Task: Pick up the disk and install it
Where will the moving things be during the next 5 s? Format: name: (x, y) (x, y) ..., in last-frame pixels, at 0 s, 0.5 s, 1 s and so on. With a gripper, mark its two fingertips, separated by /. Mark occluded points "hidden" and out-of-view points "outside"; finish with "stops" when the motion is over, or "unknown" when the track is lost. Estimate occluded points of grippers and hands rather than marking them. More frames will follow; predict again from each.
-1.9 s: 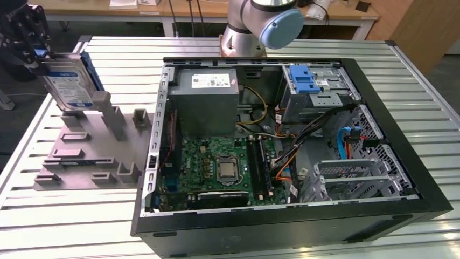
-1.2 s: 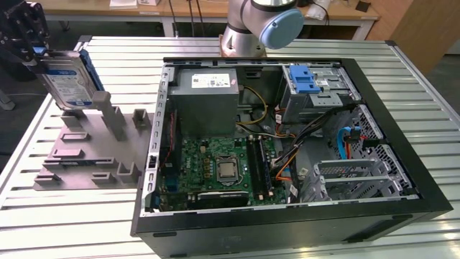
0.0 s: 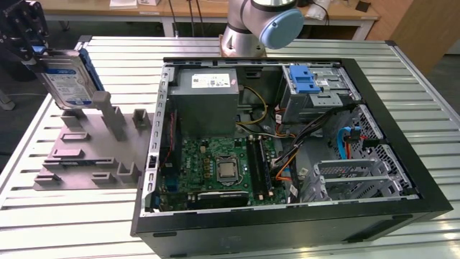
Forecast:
hard disk in blue caddy: (70, 79) (68, 77) (67, 74) (66, 73) (66, 73) (66, 73) (66, 72) (65, 71) (64, 70) stops
gripper: (50, 64)/(44, 73) (48, 61)/(42, 70) (46, 59)/(40, 67) (45, 57)/(39, 65) (45, 56)/(38, 65) (45, 56)/(38, 65) (45, 56)/(38, 65) (44, 55)/(37, 63) (43, 53)/(36, 62) stops

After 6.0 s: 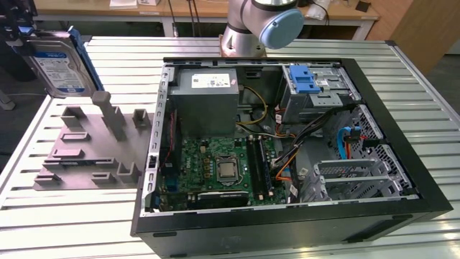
hard disk in blue caddy: (60, 65) (59, 63) (58, 61) (58, 60) (57, 58) (56, 56) (54, 54) (53, 52) (51, 50) (50, 47) (48, 45)
gripper: (39, 47)/(32, 56) (38, 45)/(30, 54) (36, 43)/(29, 52) (35, 41)/(28, 50) (34, 40)/(27, 48) (33, 38)/(25, 46) (32, 36)/(24, 44) (30, 33)/(22, 42) (28, 30)/(20, 39) (26, 28)/(18, 36) (24, 24)/(16, 32)

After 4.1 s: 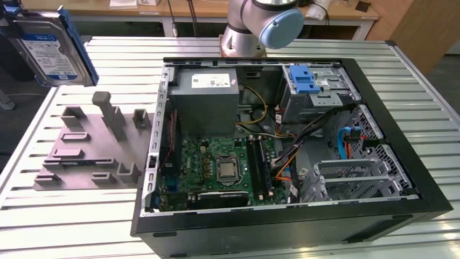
hard disk in blue caddy: (51, 50) (49, 47) (48, 44) (47, 43) stops
gripper: (28, 30)/(20, 38) (26, 27)/(18, 35) (24, 23)/(15, 32) stops

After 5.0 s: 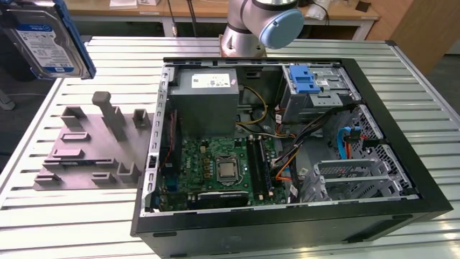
hard disk in blue caddy: (46, 41) (46, 40) (45, 40) (45, 39) (45, 38) (44, 38) (43, 37) (42, 36) (42, 34) (40, 32) (40, 30)
gripper: (22, 20)/(14, 29) (22, 19)/(14, 28) (22, 19)/(13, 27) (21, 18)/(13, 26) (21, 17)/(12, 26) (20, 17)/(12, 25) (20, 16)/(11, 24) (18, 14)/(10, 22) (17, 12)/(8, 20) (15, 9)/(6, 17) (15, 8)/(5, 16)

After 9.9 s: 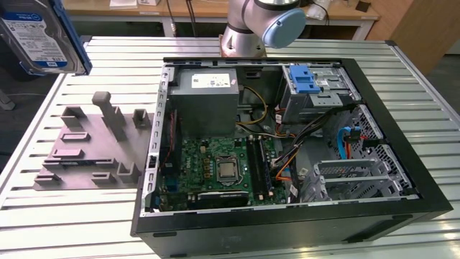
hard disk in blue caddy: (34, 32) (33, 29) (32, 27) (32, 26) (34, 26) (35, 26) (37, 26) (35, 22) (34, 21) (32, 23) (31, 26)
gripper: (10, 8)/outside (8, 5)/outside (5, 1)/outside (5, 1)/outside (6, 1)/outside (12, 1)/(2, 10) (12, 1)/(2, 9) outside outside outside (1, 0)/outside

